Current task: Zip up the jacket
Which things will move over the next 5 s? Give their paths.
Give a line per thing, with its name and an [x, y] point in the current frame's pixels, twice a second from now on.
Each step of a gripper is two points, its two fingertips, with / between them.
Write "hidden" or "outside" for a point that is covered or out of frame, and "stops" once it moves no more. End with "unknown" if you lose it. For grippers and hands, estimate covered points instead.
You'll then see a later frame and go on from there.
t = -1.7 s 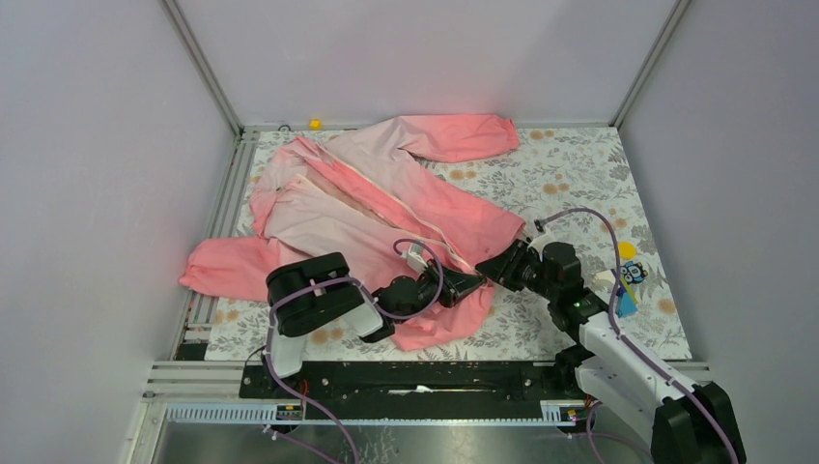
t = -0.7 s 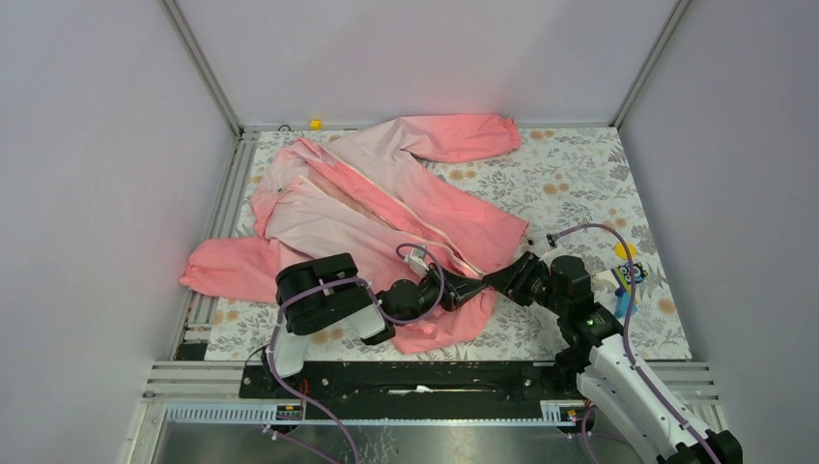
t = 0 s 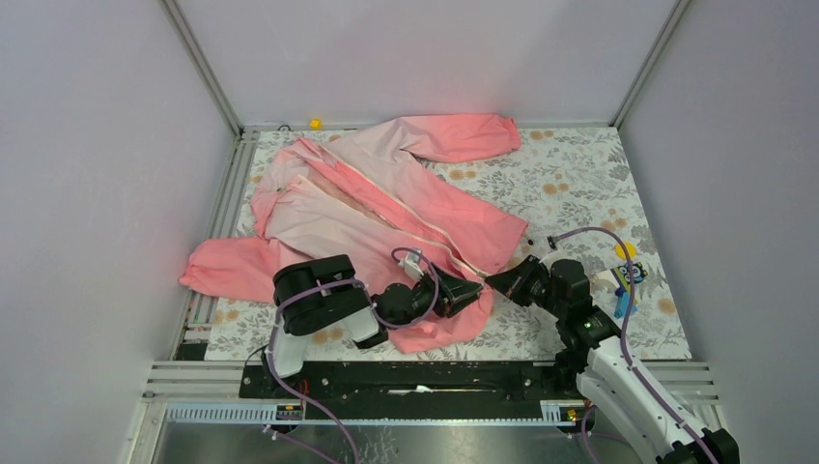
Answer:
robot's left gripper: [478, 294]/[481, 285] [455, 287]/[471, 286] [477, 268]/[487, 270] [478, 274]/[490, 277] [475, 272]/[490, 275] [481, 276]/[489, 277] [482, 277]/[485, 277] stops

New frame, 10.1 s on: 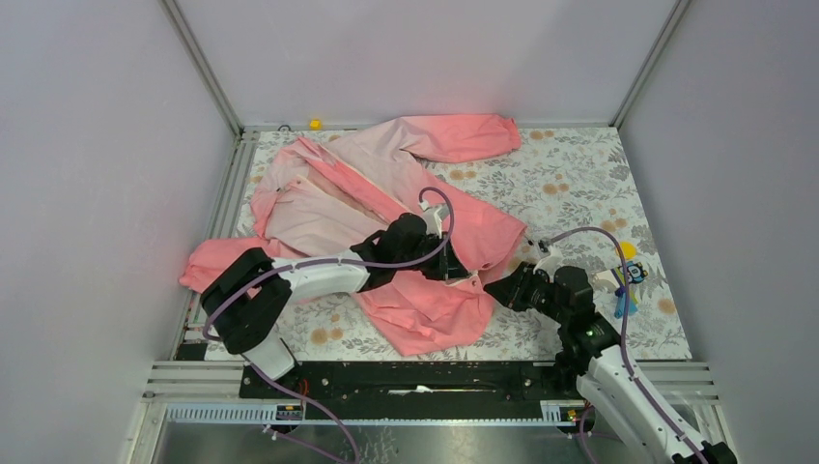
robot's left gripper: [468, 275]/[468, 275] [473, 281]/[473, 281] [477, 279]/[477, 279] [477, 279]/[477, 279] [481, 275]/[481, 275] [476, 274]/[476, 274] [482, 277]/[482, 277] [480, 271]/[480, 271] [480, 276]/[480, 276] [484, 284]/[484, 284] [484, 284]/[484, 284]
robot's right gripper: [485, 287]/[487, 287] [480, 286]/[488, 285] [476, 284]/[482, 284] [474, 285]/[479, 285] [486, 277]/[486, 277] [486, 280]/[486, 280] [490, 285]/[494, 285] [483, 280]/[503, 286] [492, 263]/[502, 277] [493, 269]/[498, 279] [487, 276]/[493, 287]

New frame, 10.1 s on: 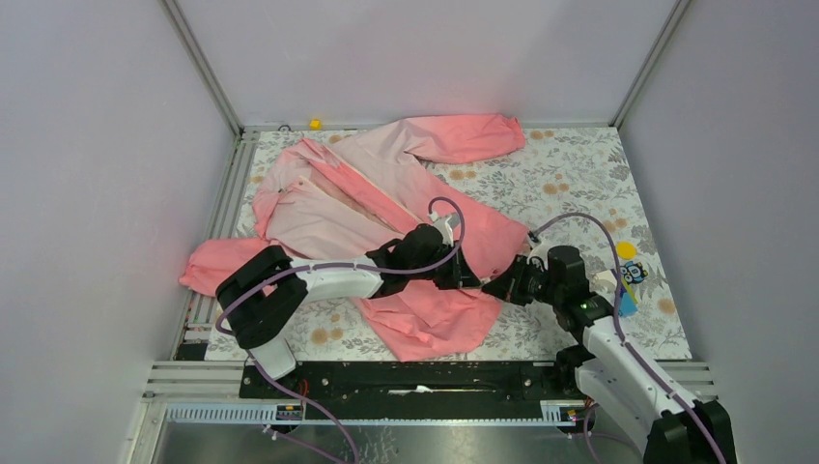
pink gradient jacket: [369, 231] [369, 231] [369, 231] [371, 231] [374, 234] [384, 238] [382, 237] stops
robot's left gripper: [479, 284]/[479, 284] [481, 277]/[482, 277] [494, 270]/[494, 270] [476, 275]/[476, 275] [450, 265]/[450, 265] [385, 226]/[385, 226] [314, 186]/[314, 186] [299, 178]/[299, 178] [270, 157]/[301, 150] [275, 90]/[314, 88] [208, 88]/[264, 115]
robot's right gripper: [484, 288]/[484, 288] [493, 281]/[493, 281] [492, 277]/[492, 277] [501, 275]/[501, 275] [511, 273]/[511, 273] [539, 271]/[539, 271] [539, 271]/[539, 271] [534, 270]/[534, 270] [523, 253]/[550, 269] [579, 191]/[620, 199] [635, 192]/[687, 200]

